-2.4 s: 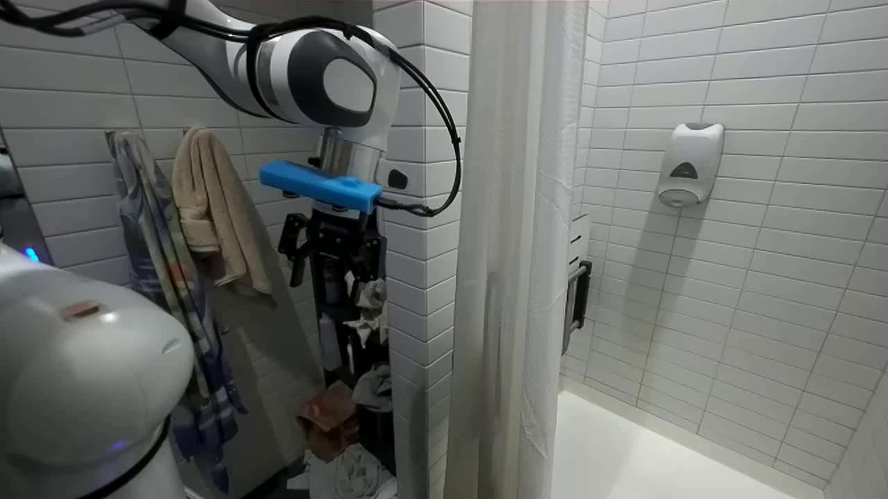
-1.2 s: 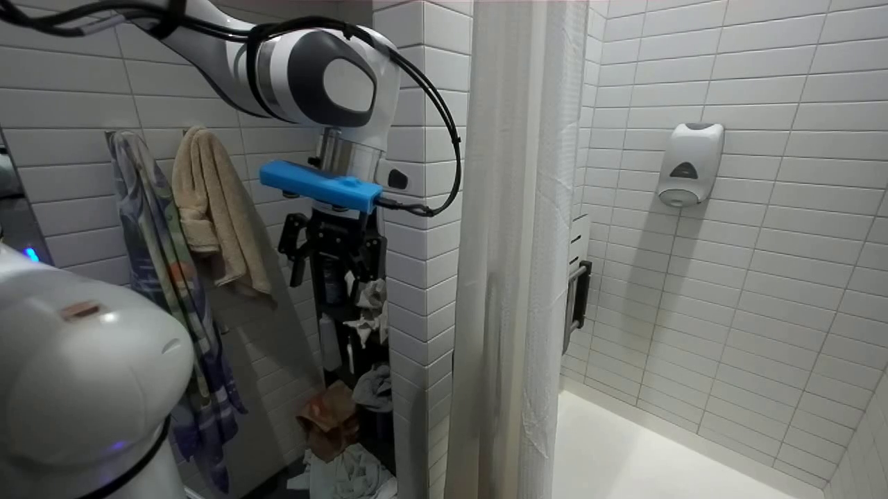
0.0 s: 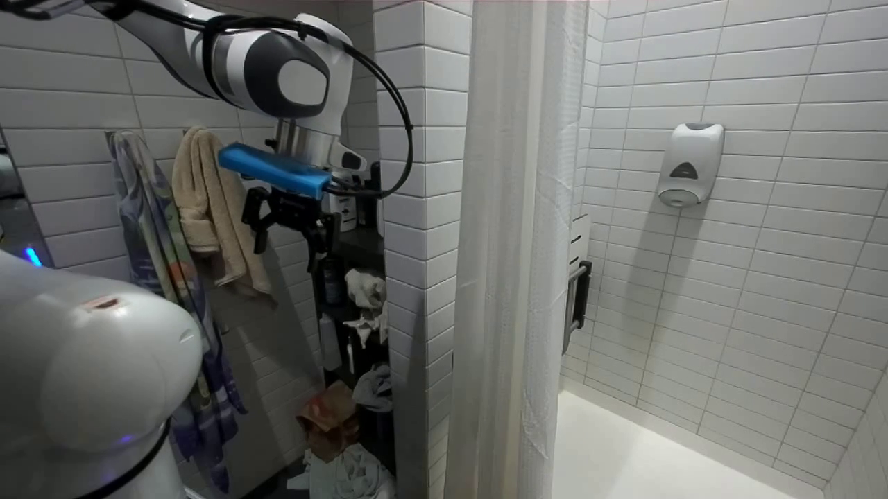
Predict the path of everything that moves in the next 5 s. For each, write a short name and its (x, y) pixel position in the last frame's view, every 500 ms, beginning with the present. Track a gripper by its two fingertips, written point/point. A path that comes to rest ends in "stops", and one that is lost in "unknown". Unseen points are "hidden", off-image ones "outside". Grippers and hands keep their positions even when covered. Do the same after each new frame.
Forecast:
gripper: (311, 271)/(262, 254) (290, 239)/(245, 223) (265, 211)/(218, 196) (251, 199)/(205, 186) (245, 191)/(199, 180) (240, 184)/(195, 174) (239, 183)/(194, 173) (246, 170)/(202, 161) (231, 152)/(187, 144) (223, 148)/(178, 142) (221, 149)/(177, 144)

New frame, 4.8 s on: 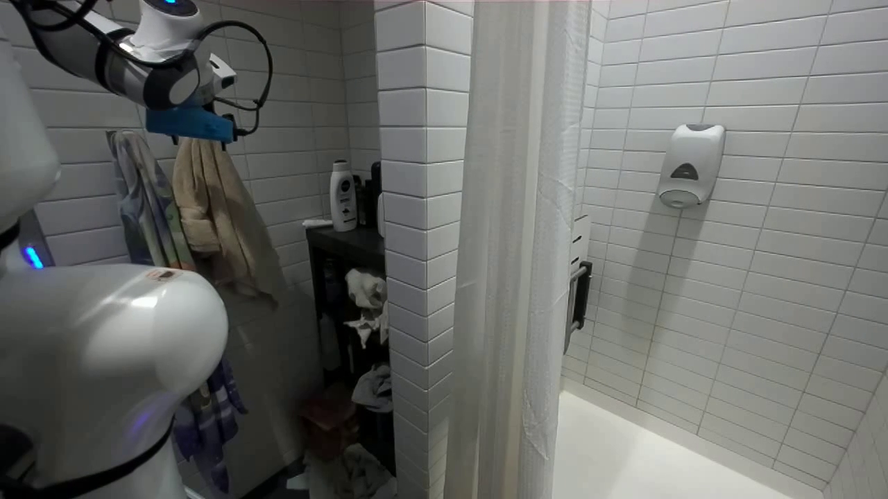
gripper: (223, 148)/(180, 143) (216, 154)/(173, 149) (216, 159)/(174, 155) (218, 155)/(175, 152) (222, 160)/(181, 159) (226, 159)/(186, 159) (228, 159)/(188, 159) (227, 160)/(188, 159) (221, 160)/(195, 160) stops

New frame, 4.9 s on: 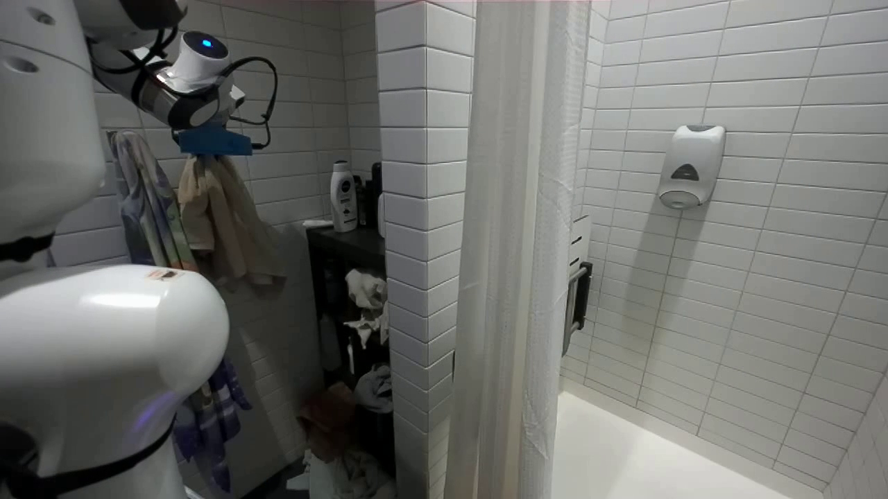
gripper: (215, 160)/(201, 159) (215, 158)/(200, 157) (213, 138)/(197, 136) (210, 96)/(192, 94) (217, 103)/(185, 99) (226, 132)/(184, 126) (211, 149)/(167, 140) (212, 160)/(167, 151) (217, 152)/(173, 150) (222, 158)/(180, 159) (219, 149)/(179, 151)

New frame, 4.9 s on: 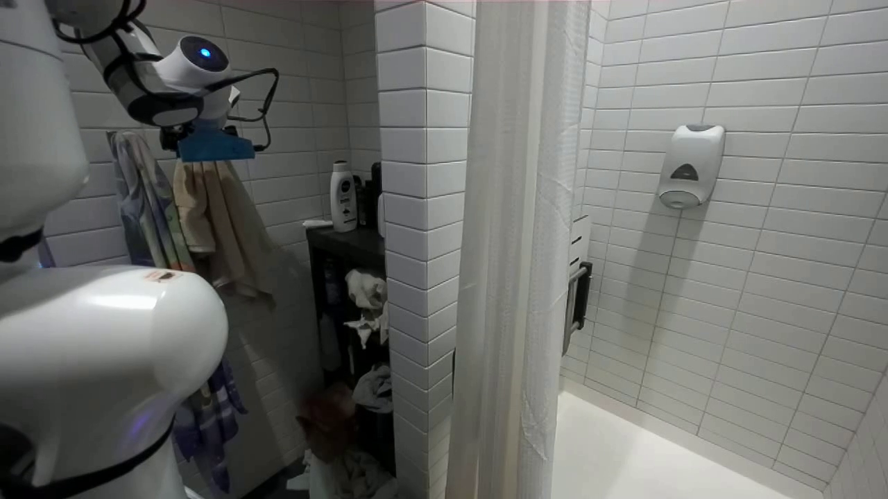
gripper: (221, 152)/(180, 154) (218, 150)/(178, 152) (222, 155)/(182, 156) (226, 166)/(186, 168) (218, 159)/(179, 161) (219, 162)/(180, 165) (222, 166)/(183, 169) (225, 166)/(188, 169) (226, 165)/(189, 168) (224, 165)/(188, 167) (220, 166)/(196, 167)

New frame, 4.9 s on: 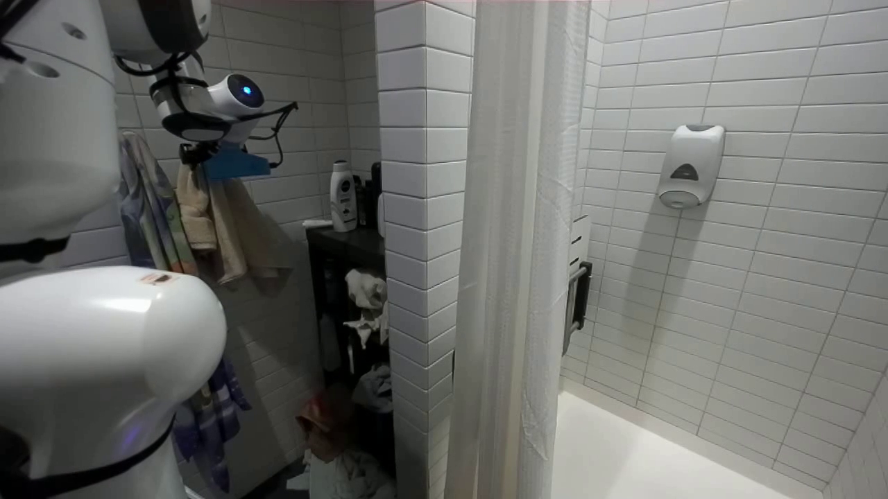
gripper: (221, 165)/(193, 167) (217, 166)/(201, 167) (216, 165)/(202, 165) (214, 157)/(199, 158) (215, 153)/(200, 154) (205, 101)/(188, 102) (201, 77)/(171, 77) (203, 87)/(157, 85) (190, 109)/(141, 102) (170, 118)/(118, 102) (158, 131)/(105, 111)

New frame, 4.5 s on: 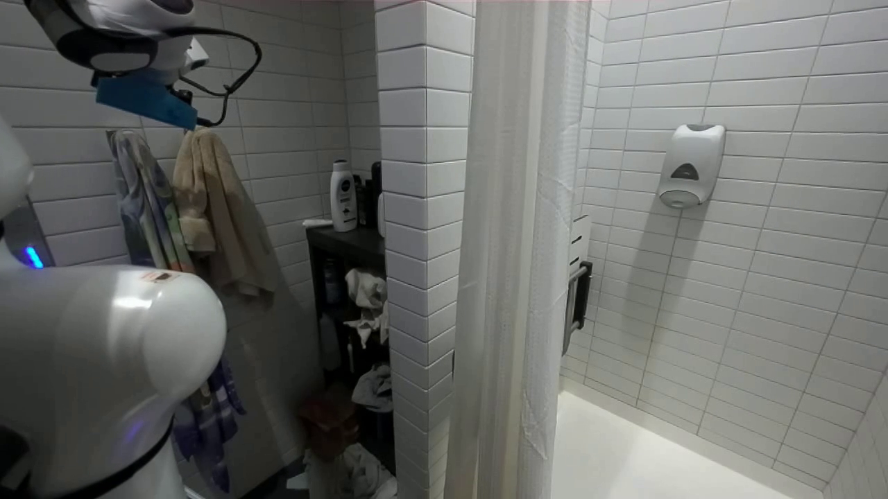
gripper: (168, 118)/(116, 102) (158, 133)/(105, 113) (157, 150)/(104, 131) (150, 146)/(97, 127) (156, 156)/(105, 138) (157, 171)/(107, 155) (162, 167)/(113, 153) (162, 165)/(113, 152) (157, 168)/(109, 155) (151, 169)/(102, 156) (145, 169)/(108, 159)

